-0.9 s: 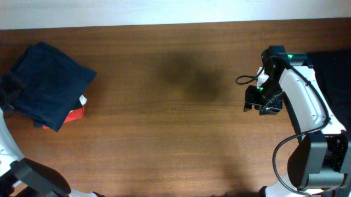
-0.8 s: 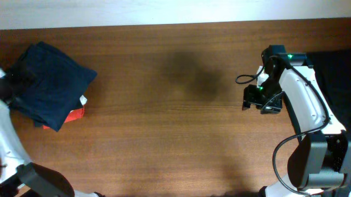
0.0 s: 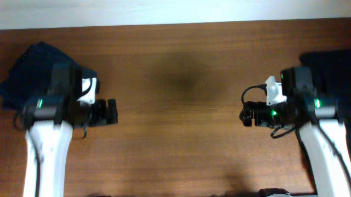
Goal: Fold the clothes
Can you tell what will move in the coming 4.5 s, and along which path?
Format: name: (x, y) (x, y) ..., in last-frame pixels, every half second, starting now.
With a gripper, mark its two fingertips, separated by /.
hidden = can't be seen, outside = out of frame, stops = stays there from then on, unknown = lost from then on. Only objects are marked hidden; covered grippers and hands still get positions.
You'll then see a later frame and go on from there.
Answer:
robot's left gripper: (88, 117)/(117, 113) (80, 139)/(112, 137) (80, 140)/(113, 137) (80, 140)/(113, 138) (80, 140)/(113, 138) (82, 145)/(114, 143) (92, 124)/(121, 125) stops
robot's right gripper: (241, 115)/(267, 118) (248, 125)/(277, 124) (249, 126)/(279, 122) (244, 119)/(273, 115) stops

